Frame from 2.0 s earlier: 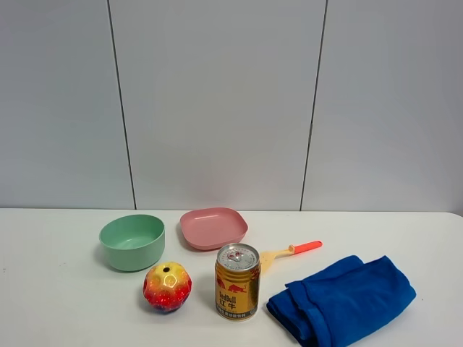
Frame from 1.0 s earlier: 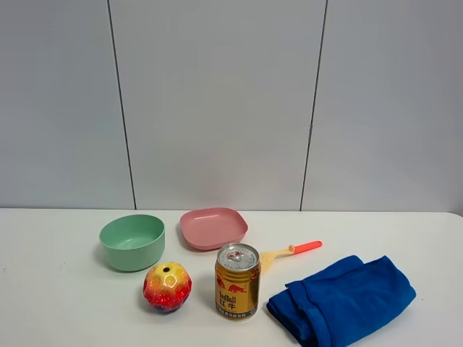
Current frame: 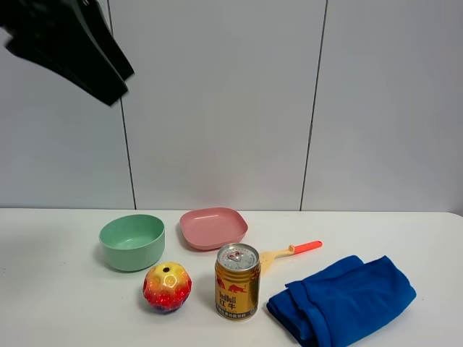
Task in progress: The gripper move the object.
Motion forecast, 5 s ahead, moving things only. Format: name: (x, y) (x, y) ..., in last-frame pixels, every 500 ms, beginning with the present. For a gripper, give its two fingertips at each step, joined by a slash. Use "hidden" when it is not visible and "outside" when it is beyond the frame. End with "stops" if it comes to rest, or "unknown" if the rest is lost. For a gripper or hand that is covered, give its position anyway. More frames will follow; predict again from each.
red and yellow dimpled ball: (167, 287) (167, 287) (167, 287) (167, 287) (167, 287) (169, 286) (170, 284) (167, 286) (174, 229) (189, 165) (197, 169)
black robot gripper: (119, 98)/(127, 77) (150, 213)/(157, 178) (158, 257)/(166, 217) (168, 286)/(180, 244) (169, 301)/(182, 259) (169, 303)/(181, 263) (169, 305)/(181, 268) (165, 309)/(176, 272) (174, 252)/(183, 212) (193, 188)/(196, 149) (207, 184)/(197, 156)

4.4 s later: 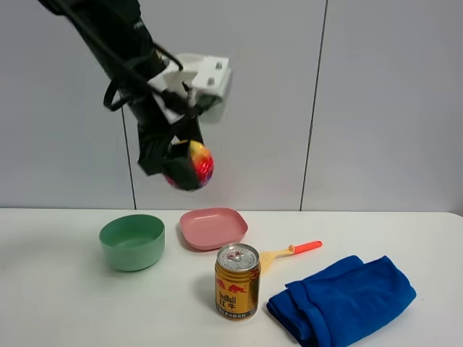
red and yellow dimpled ball: (188, 165) (196, 169) (204, 173) (210, 189) (208, 210) (209, 214) (209, 217) (209, 219) (208, 223) (207, 224) (204, 224)
black robot gripper: (191, 188)/(196, 148) (205, 184)/(197, 155) (220, 181)/(198, 162) (227, 194)/(200, 179) (224, 216)/(200, 200) (223, 222)/(202, 205) (223, 226)/(202, 208) (224, 228)/(201, 209) (226, 217)/(198, 196) (225, 148)/(195, 132) (170, 63)/(133, 48)

